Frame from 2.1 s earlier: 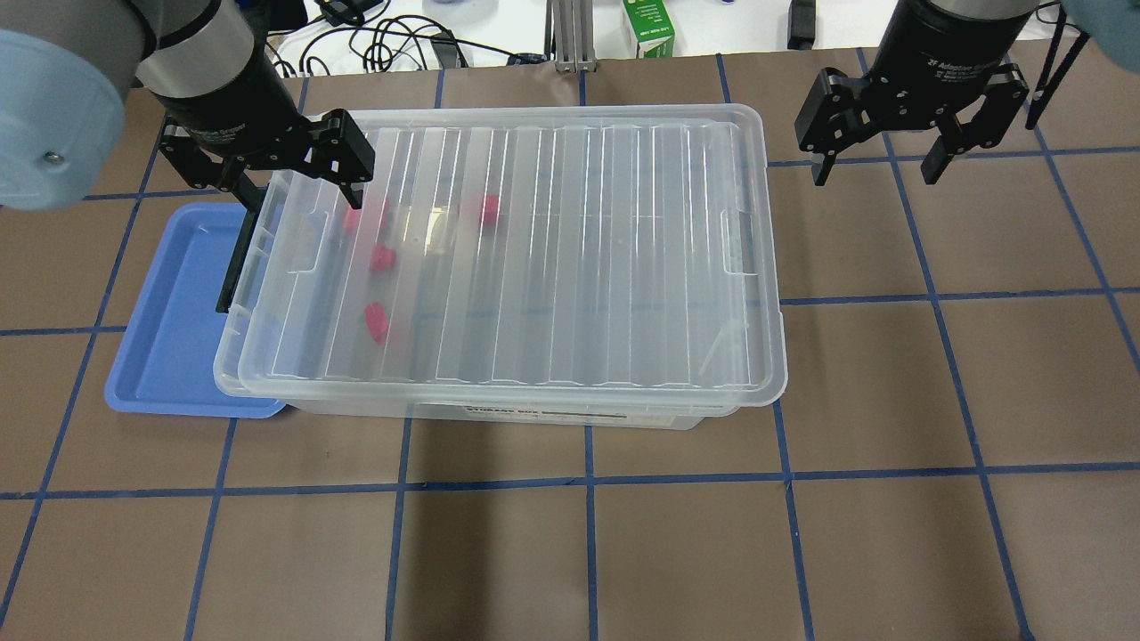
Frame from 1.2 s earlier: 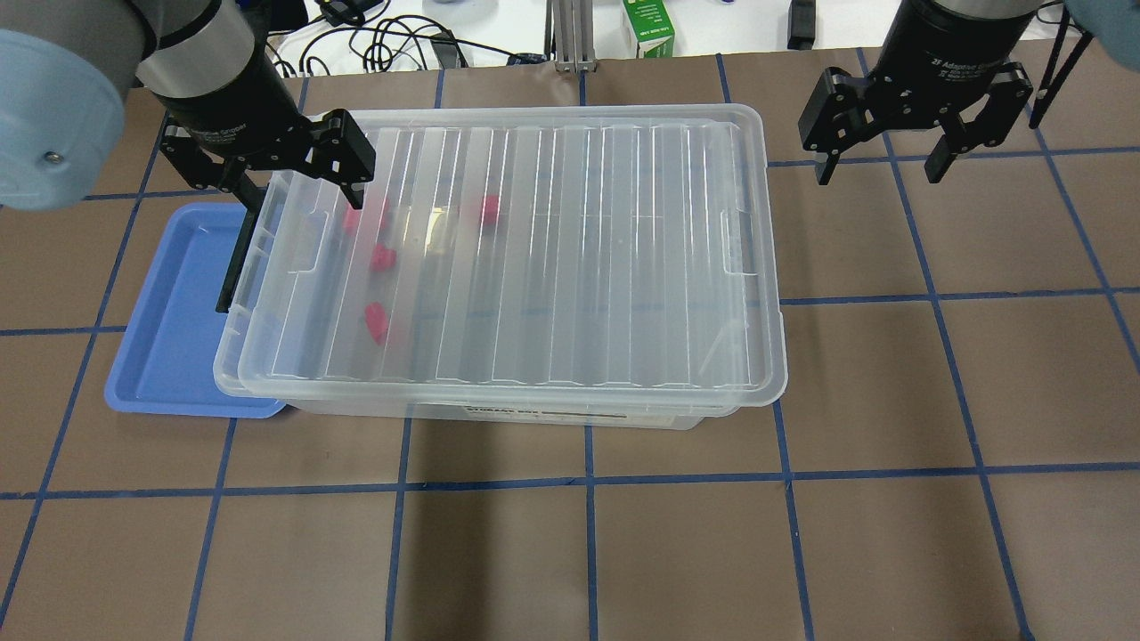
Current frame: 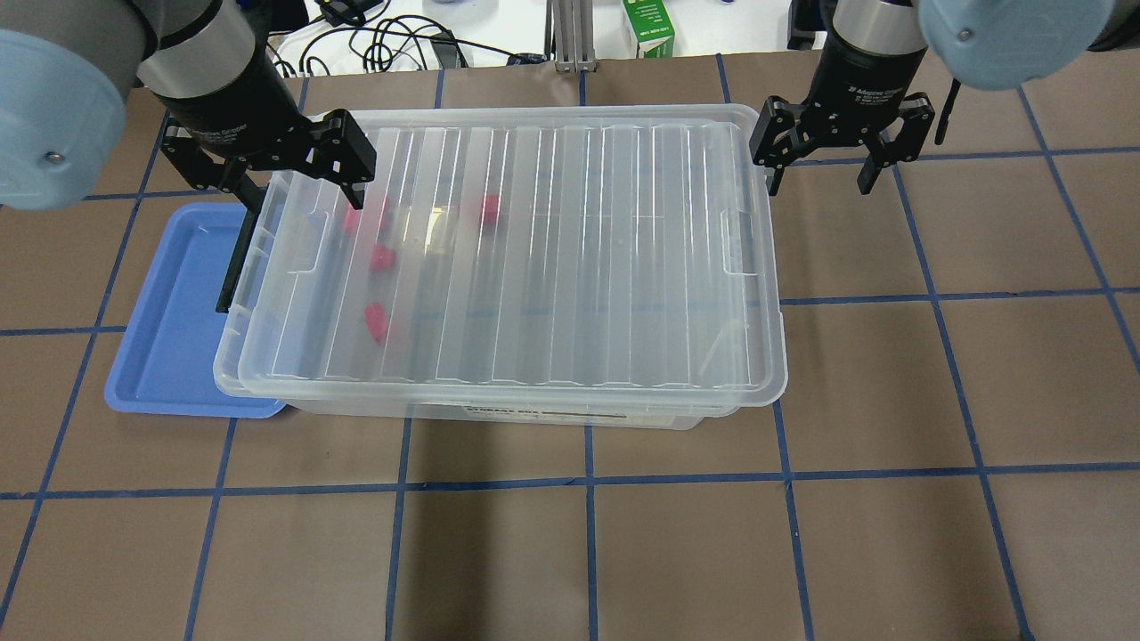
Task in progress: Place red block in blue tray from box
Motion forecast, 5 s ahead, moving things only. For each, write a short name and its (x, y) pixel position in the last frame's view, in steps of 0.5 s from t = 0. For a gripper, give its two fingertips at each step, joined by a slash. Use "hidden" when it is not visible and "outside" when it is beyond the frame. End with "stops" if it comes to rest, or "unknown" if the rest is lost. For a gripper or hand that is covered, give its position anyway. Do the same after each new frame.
clear plastic box lid: (522, 247) (522, 247) (531, 247) (542, 247) (556, 247) (591, 247) (627, 246) (651, 246) (673, 246) (685, 246) (687, 246)
robot's left gripper: (264, 206)/(357, 201) (265, 207)/(358, 202) (265, 207)/(358, 202) (266, 207)/(358, 203) (264, 206)/(356, 202) (264, 206)/(356, 202) (265, 207)/(357, 202) (269, 210)/(360, 205) (278, 216)/(367, 210) (294, 213)/(375, 208) (315, 244)/(388, 238)
robot's right gripper: (776, 188)/(861, 187) (762, 220)/(840, 219) (757, 235)/(833, 234) (761, 237)/(836, 233) (786, 230)/(860, 223) (820, 223)/(894, 214) (859, 218)/(932, 209) (889, 218)/(961, 206) (911, 219)/(982, 205) (919, 217)/(990, 200) (924, 210)/(996, 192)

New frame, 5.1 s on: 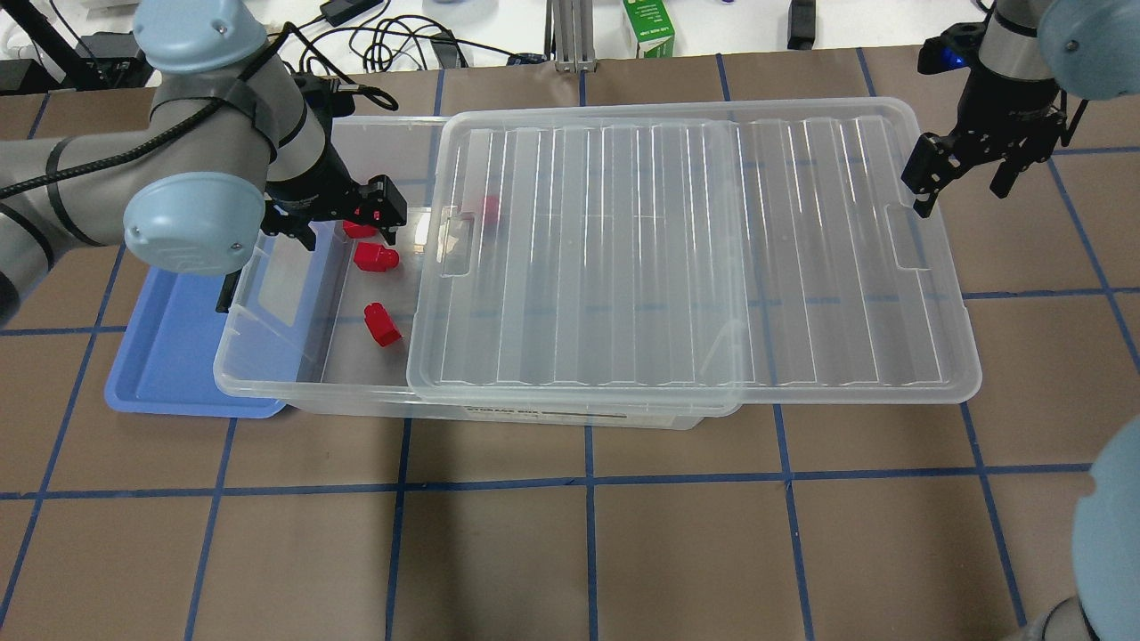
red block: (381, 324) (381, 324) (381, 324) (381, 324) (381, 324) (375, 311) (353, 283) (284, 237) (174, 241) (165, 254) (188, 280)
robot's left gripper: (314, 248)/(387, 241) (320, 280)/(388, 268) (336, 313)/(401, 297) (348, 334)/(410, 317) (355, 340)/(409, 324) (371, 329)/(393, 322) (348, 291)/(373, 284) (280, 250)/(310, 246) (171, 250)/(200, 251) (161, 262)/(185, 266) (185, 287)/(206, 289)
robot's right gripper: (927, 202)/(1000, 184) (964, 156)/(1050, 133) (976, 161)/(1064, 137) (983, 163)/(1073, 139) (978, 162)/(1067, 138) (979, 159)/(1069, 135) (977, 160)/(1068, 137) (974, 162)/(1064, 139) (971, 166)/(1061, 144) (969, 175)/(1057, 153) (961, 201)/(1044, 184)

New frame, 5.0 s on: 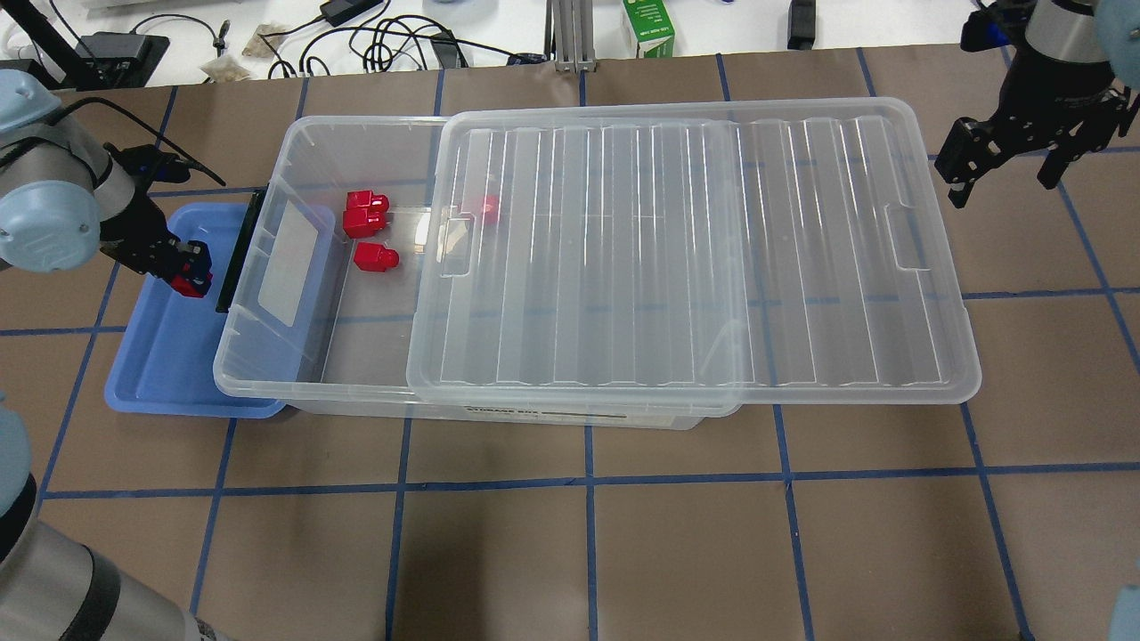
clear plastic box lid: (688, 246) (688, 246) (686, 246) (673, 246) (644, 246) (603, 247) (576, 247) (553, 247) (531, 247) stops
red block: (187, 280) (200, 288) (210, 296) stops
robot's left gripper: (183, 286)/(204, 288) (195, 299)/(216, 300) (169, 289)/(218, 291) (128, 251)/(193, 254) (137, 218)/(217, 222) (232, 212)/(321, 214) (272, 214)/(362, 215) (277, 209)/(367, 210) (277, 208)/(367, 209) (264, 201)/(355, 200) (262, 202)/(354, 200)
robot's right gripper: (959, 200)/(1042, 183) (979, 229)/(1062, 218) (964, 246)/(1045, 237) (939, 244)/(1017, 238) (908, 239)/(985, 231) (866, 239)/(943, 232) (832, 240)/(909, 234) (802, 241)/(879, 238) (786, 243)/(863, 240) (782, 241)/(859, 238) (794, 195)/(875, 191)

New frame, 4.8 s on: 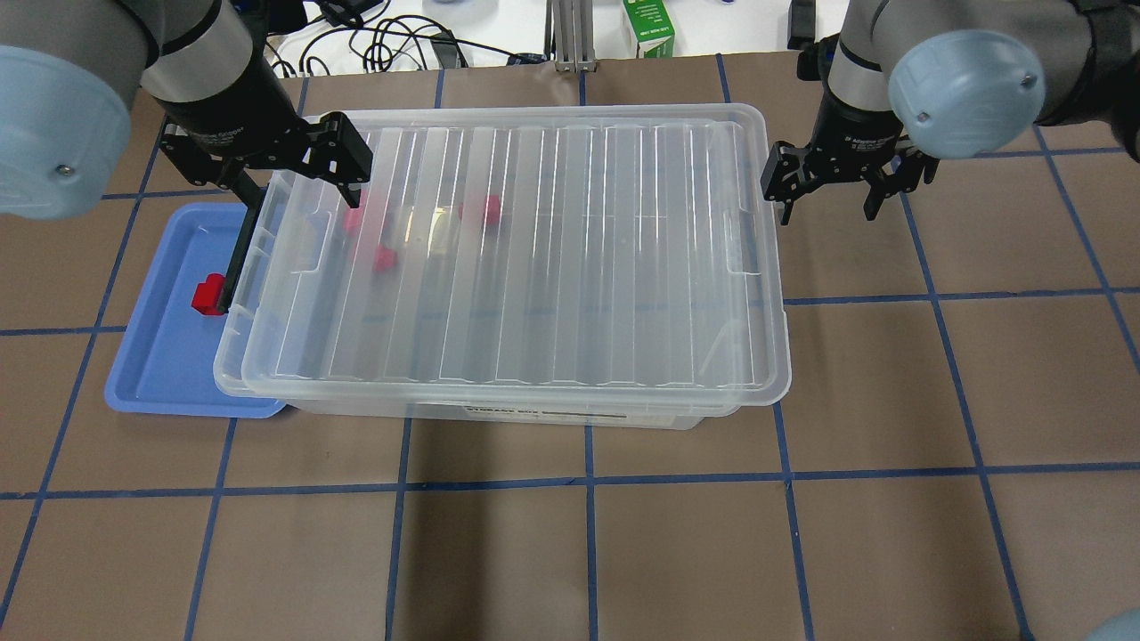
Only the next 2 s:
robot's right gripper: (785, 222)/(863, 219) (810, 152)/(898, 149) (817, 153)/(913, 149) (811, 169)/(906, 165) (804, 168)/(899, 165)

